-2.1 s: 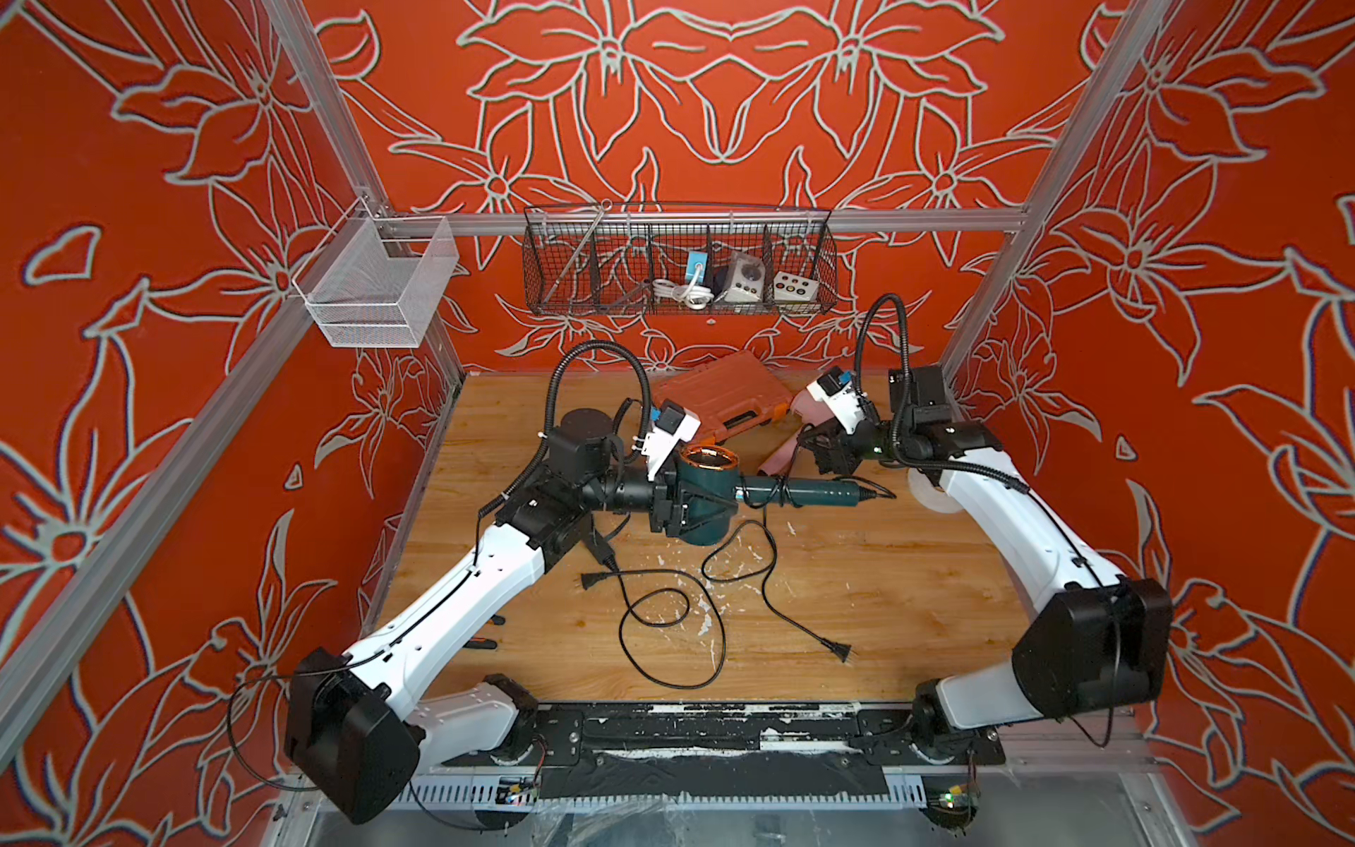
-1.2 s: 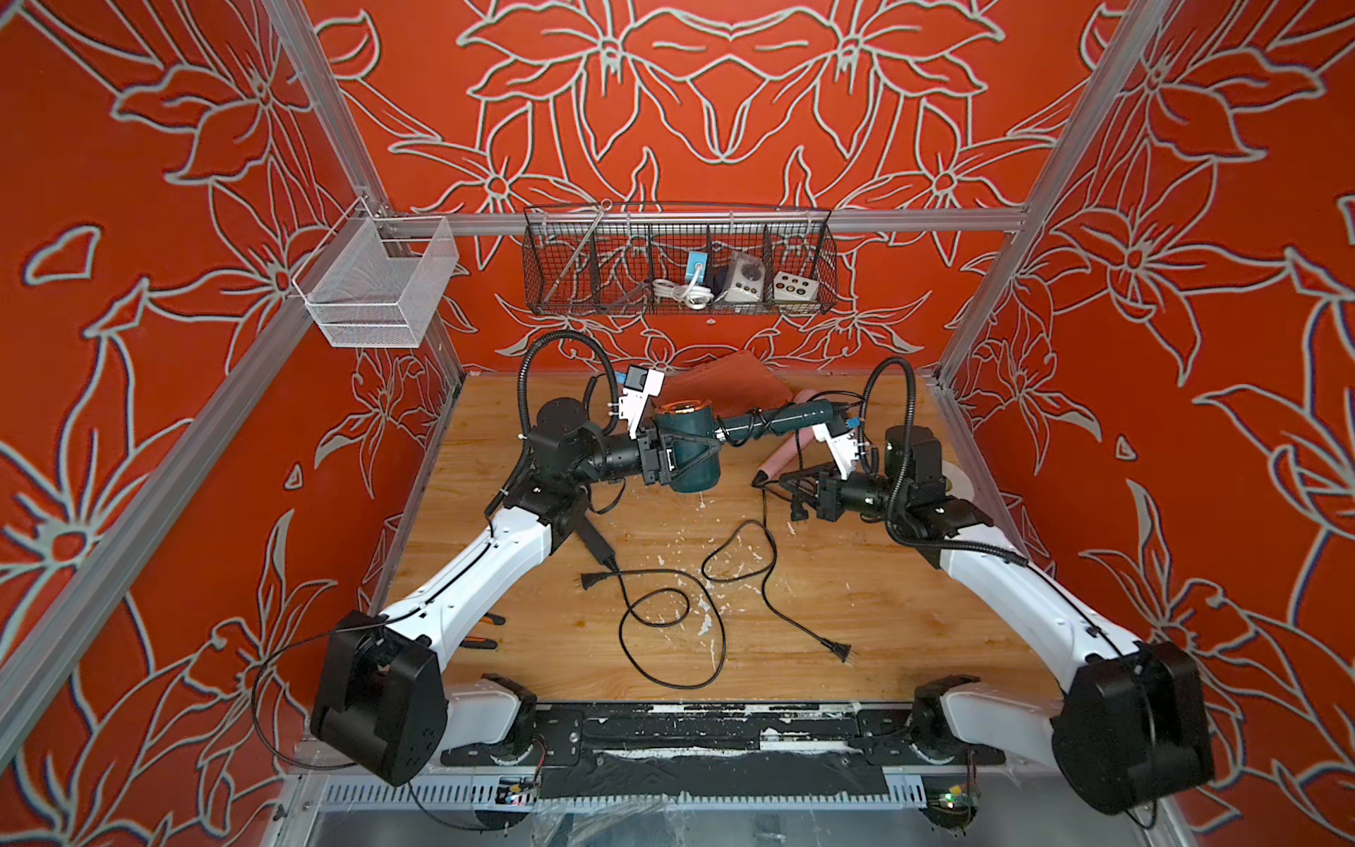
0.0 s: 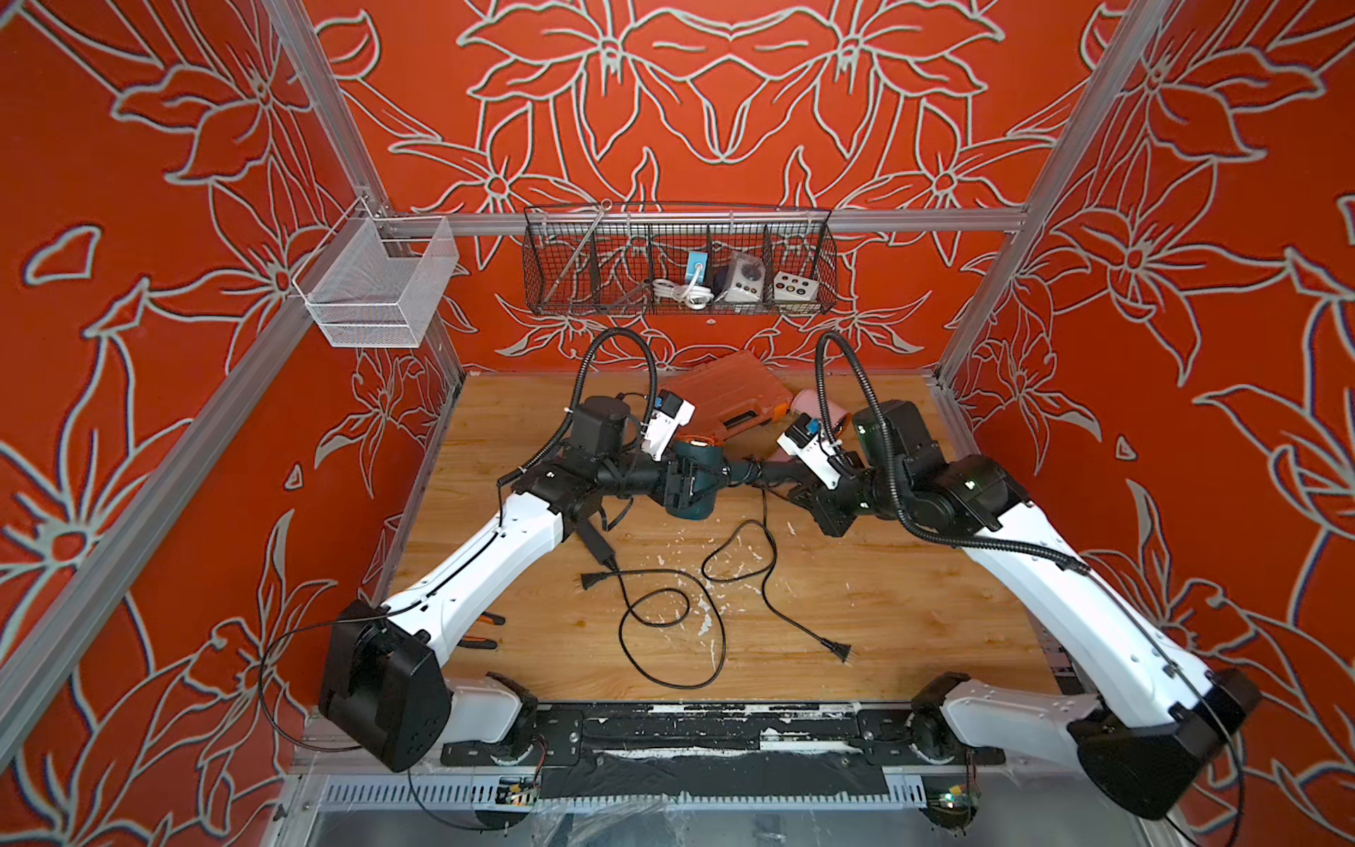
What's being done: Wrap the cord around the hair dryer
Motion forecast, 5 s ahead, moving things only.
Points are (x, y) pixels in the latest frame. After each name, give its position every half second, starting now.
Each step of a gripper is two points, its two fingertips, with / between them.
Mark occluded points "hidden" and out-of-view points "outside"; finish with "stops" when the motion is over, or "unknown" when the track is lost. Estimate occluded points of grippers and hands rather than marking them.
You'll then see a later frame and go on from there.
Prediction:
dark green hair dryer: (726, 479) (735, 519) (739, 534) (745, 539) (750, 538) (754, 534) (752, 525) stops
left gripper: (718, 485)/(709, 487) (728, 525)/(718, 525) (730, 538)/(719, 538) (734, 541)/(724, 541) (740, 539)/(730, 539) (744, 534)/(734, 534) (741, 523)/(731, 525) stops
right gripper: (785, 491)/(788, 498) (775, 485)/(777, 491) (764, 490)/(766, 496) (758, 497)/(760, 504) (760, 499)/(762, 505) (774, 487)/(777, 493) (801, 480)/(806, 489) (806, 506)/(813, 518) (787, 522)/(796, 534) (777, 523)/(785, 536) (769, 526)/(776, 537)

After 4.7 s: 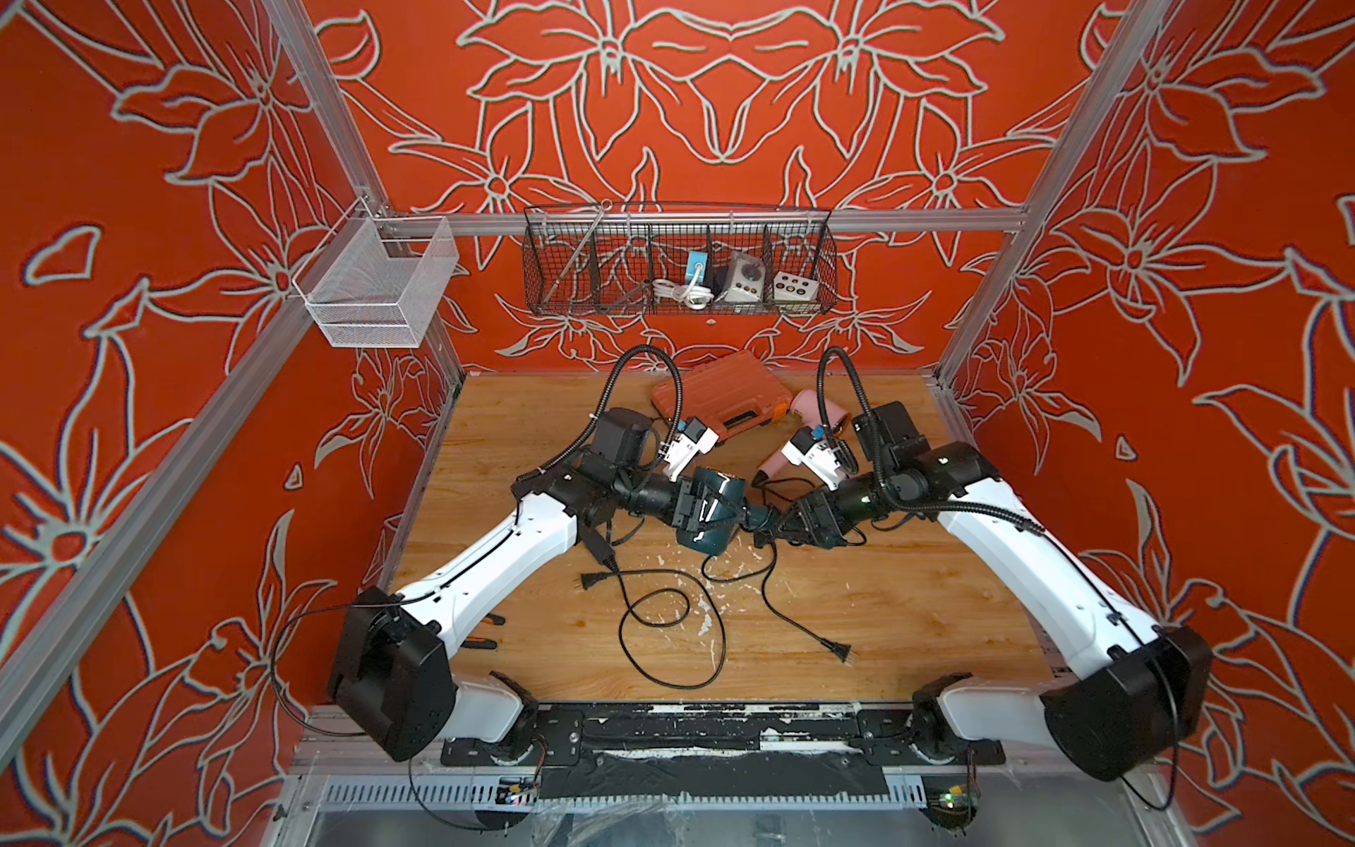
dark green hair dryer: (745, 517) (747, 521) (752, 525) (754, 525) (757, 525) (764, 519) (830, 524) (872, 529) stops
left gripper: (737, 515)/(726, 517) (737, 517)/(726, 519) (741, 519)/(730, 521) (742, 515)/(730, 517) (744, 511)/(732, 513) (757, 491)/(741, 500) (751, 472)/(736, 481) (741, 467)/(728, 473) (729, 479)/(717, 486) (712, 498)/(702, 504) (704, 506)/(693, 512)
right gripper: (773, 523)/(781, 536) (766, 527)/(773, 538) (760, 531)/(766, 540) (759, 535)/(765, 544) (759, 538)/(766, 546) (767, 539)/(773, 549) (846, 529)/(846, 545) (893, 518)/(891, 540) (863, 498)/(864, 519) (816, 468)/(818, 487) (774, 453)/(789, 474)

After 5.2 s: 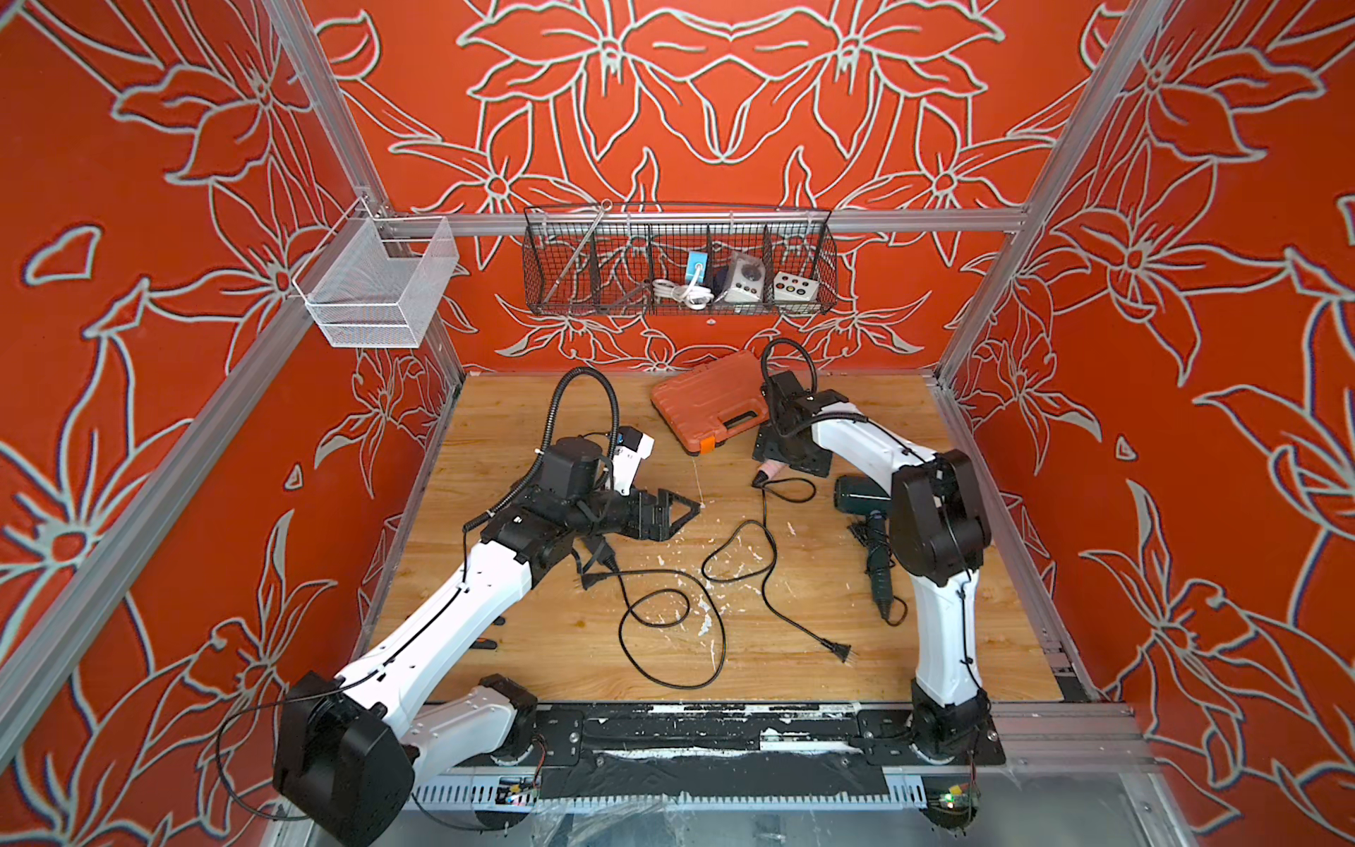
left gripper: (701, 508)/(690, 515) (699, 507)/(689, 513) (697, 504)/(686, 510) (697, 504)/(686, 510) (697, 504)/(686, 510) (697, 504)/(686, 510) (697, 504)/(686, 510) (697, 504)/(686, 510) (697, 504)/(686, 510) (697, 497)/(686, 505) (684, 472)/(675, 485)
right gripper: (758, 449)/(779, 470) (762, 450)/(785, 470) (771, 451)/(796, 470) (780, 448)/(805, 467) (790, 440)/(815, 459) (790, 440)/(815, 459) (790, 443)/(815, 461) (790, 451)/(813, 464) (791, 455)/(813, 464) (787, 459)/(810, 464) (783, 464)/(807, 459)

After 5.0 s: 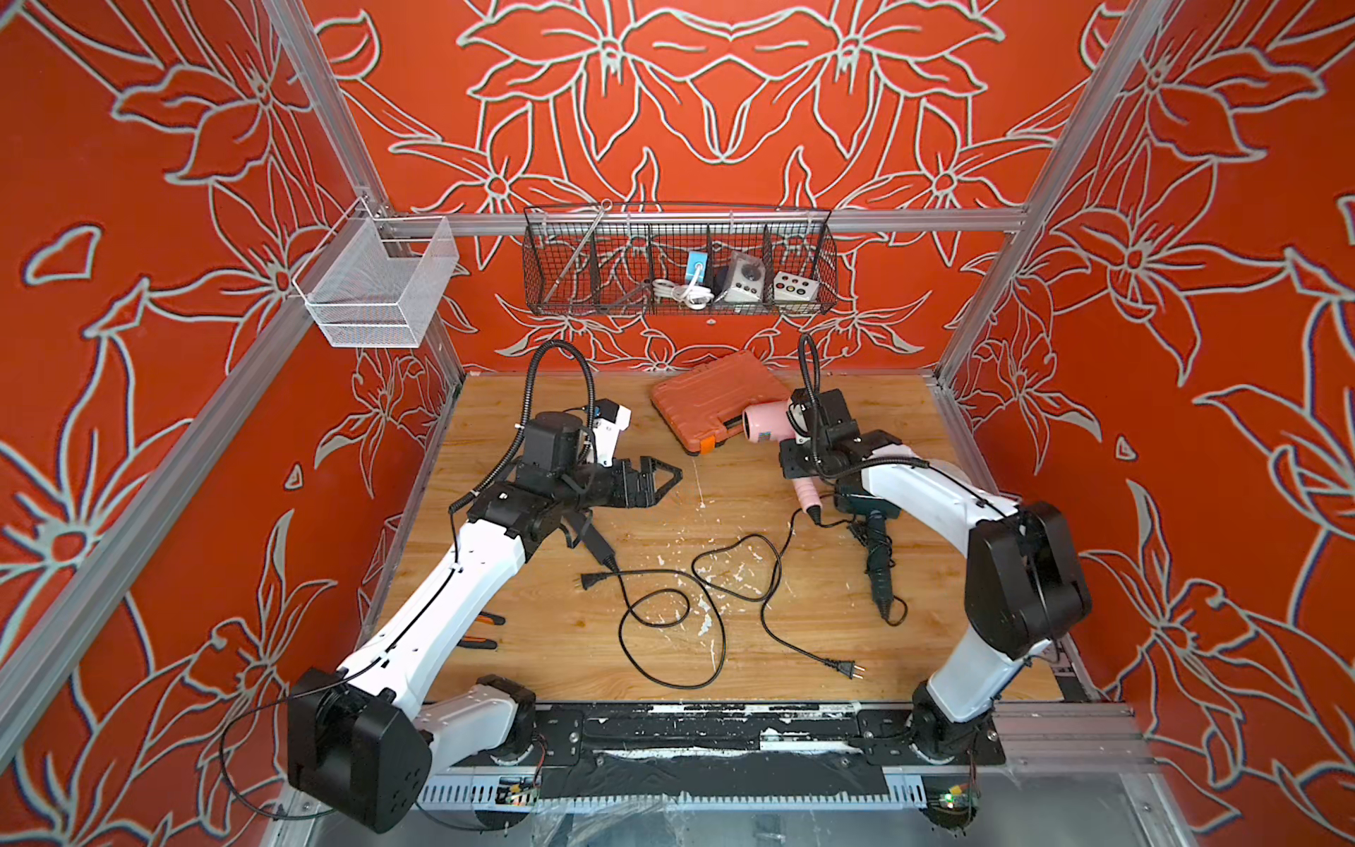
pink hair dryer: (785, 443) (760, 438) (743, 470) (719, 494) (705, 504) (703, 504) (696, 494) (672, 457) (663, 413) stops
left gripper: (684, 472)/(675, 485) (673, 459)/(665, 472) (686, 468)/(677, 479) (701, 479)/(691, 490) (710, 493)/(697, 500) (711, 494)/(699, 500) (706, 483)/(693, 491) (680, 445)/(670, 457) (669, 402)/(661, 415) stops
right gripper: (783, 464)/(807, 459) (769, 468)/(785, 457) (760, 493)/(771, 481) (741, 514)/(748, 496) (723, 520)/(728, 499) (720, 521)/(724, 498) (722, 511)/(724, 475) (773, 471)/(790, 487) (777, 510)/(796, 536) (762, 531)/(777, 551) (760, 508)/(769, 523)

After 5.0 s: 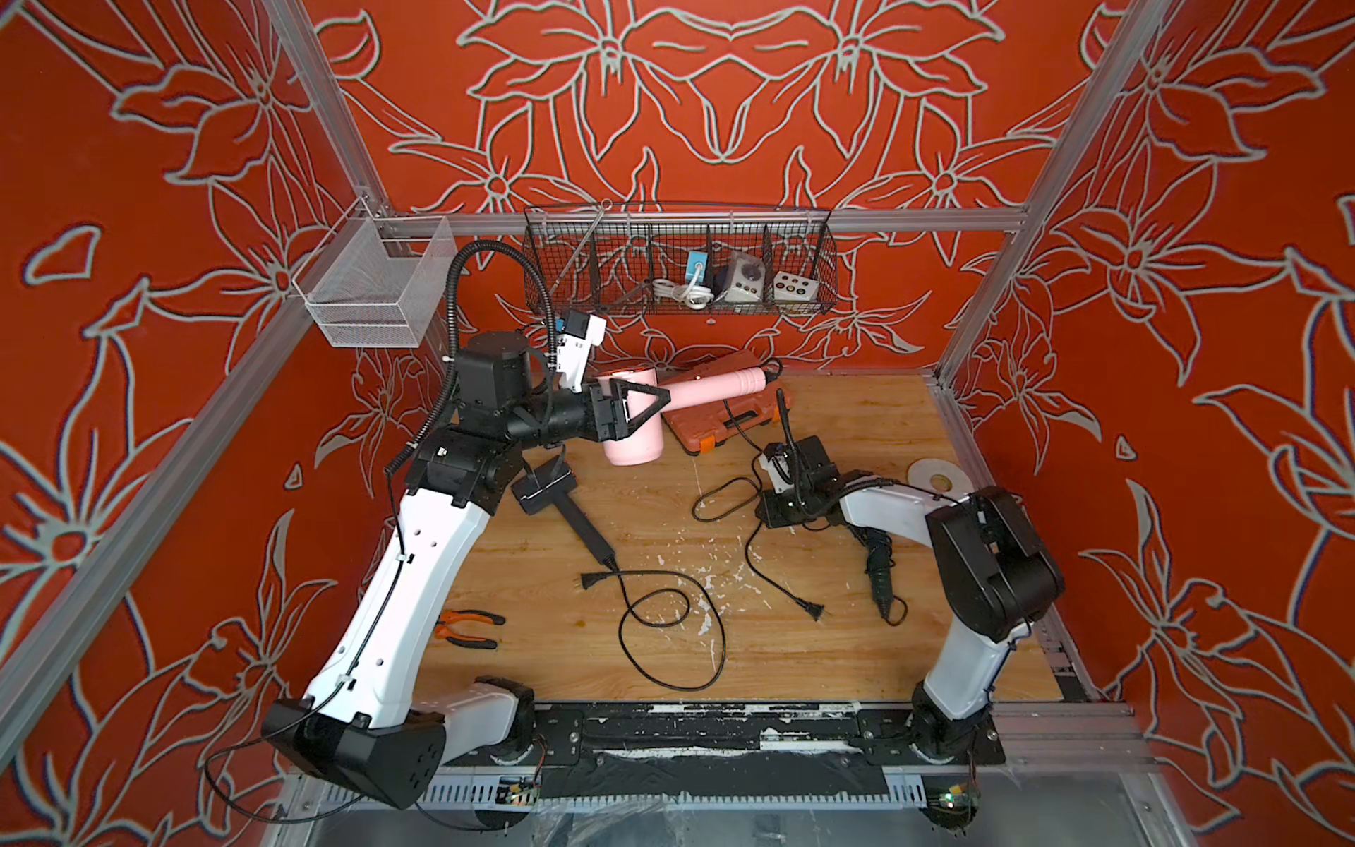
pink hair dryer: (663, 409) (658, 411) (652, 423) (675, 459) (718, 521) (730, 506) (709, 455) (685, 406) (637, 350) (604, 314) (603, 320)
left gripper: (669, 396)/(661, 409) (664, 398)/(655, 411) (656, 409)/(648, 423) (680, 447)/(671, 457) (720, 510)/(707, 519) (715, 504)/(704, 512) (693, 455)/(684, 465) (671, 404)/(666, 416) (621, 352)/(622, 366) (587, 318)/(591, 333) (588, 320)/(590, 335)
right gripper: (760, 508)/(769, 523) (782, 487)/(787, 495) (807, 430)/(811, 436) (798, 398)/(802, 404) (781, 364)/(785, 371) (786, 400)/(791, 407) (809, 434)/(813, 440) (794, 442)/(797, 448) (774, 470)/(777, 476) (776, 501)/(780, 507) (788, 517)/(792, 524)

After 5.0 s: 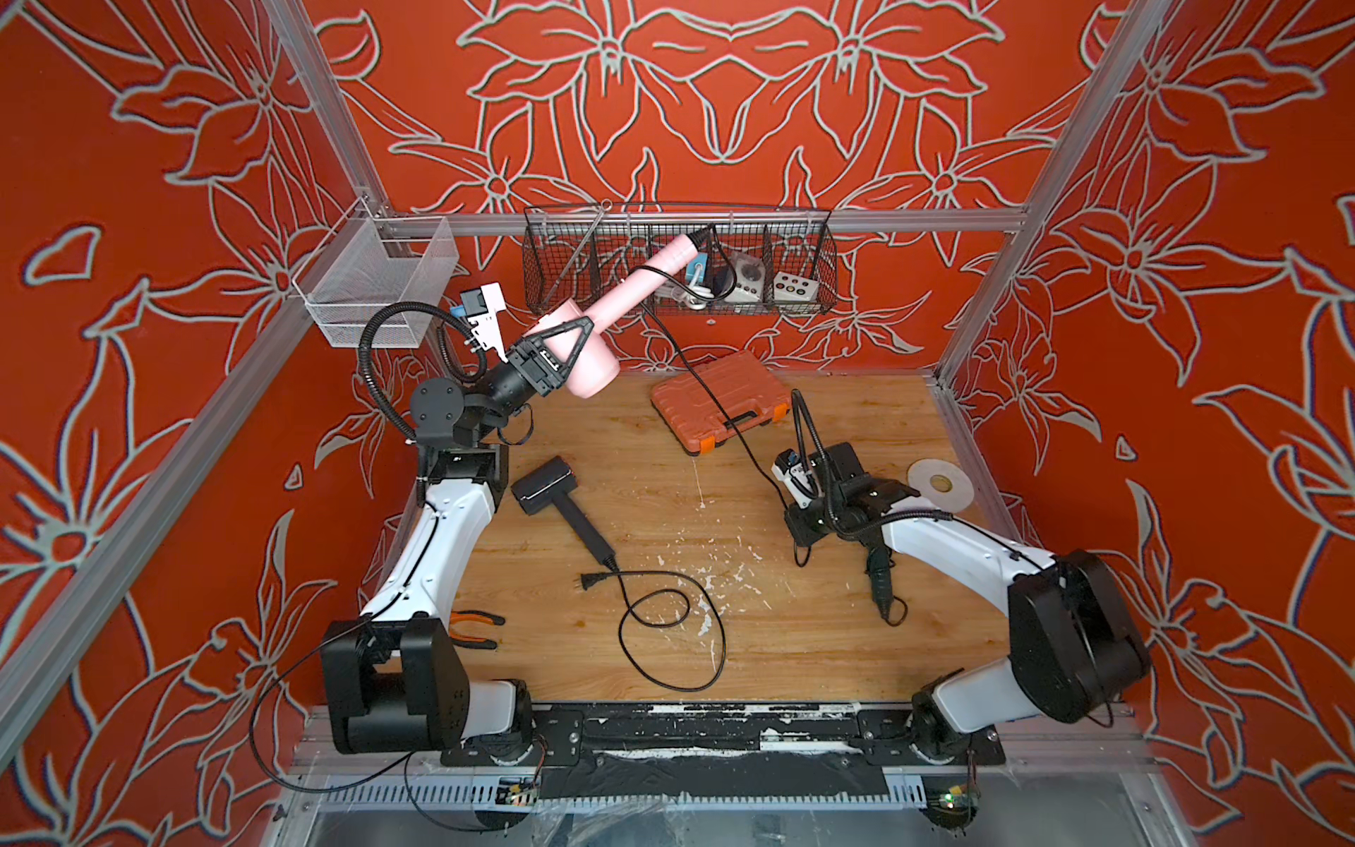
pink hair dryer: (606, 322) (567, 292) (567, 298) (662, 381) (714, 486) (712, 451) (705, 405) (684, 362) (652, 352) (620, 390) (699, 487)
left gripper: (591, 322)/(593, 337) (550, 292)/(557, 307) (552, 300)/(559, 315) (659, 374)/(654, 389) (718, 480)/(708, 487) (707, 446)/(698, 454) (691, 401)/(684, 413) (669, 360)/(665, 375) (642, 349)/(639, 364) (629, 377)/(622, 394) (709, 479)/(697, 487)
right gripper: (788, 517)/(792, 523) (788, 525)/(792, 531) (792, 511)/(796, 518) (796, 467)/(800, 473) (814, 442)/(818, 448) (807, 454)/(811, 460) (799, 468)/(802, 474) (795, 492)/(800, 499) (805, 513)/(810, 519) (811, 500)/(815, 506) (828, 426)/(832, 432)

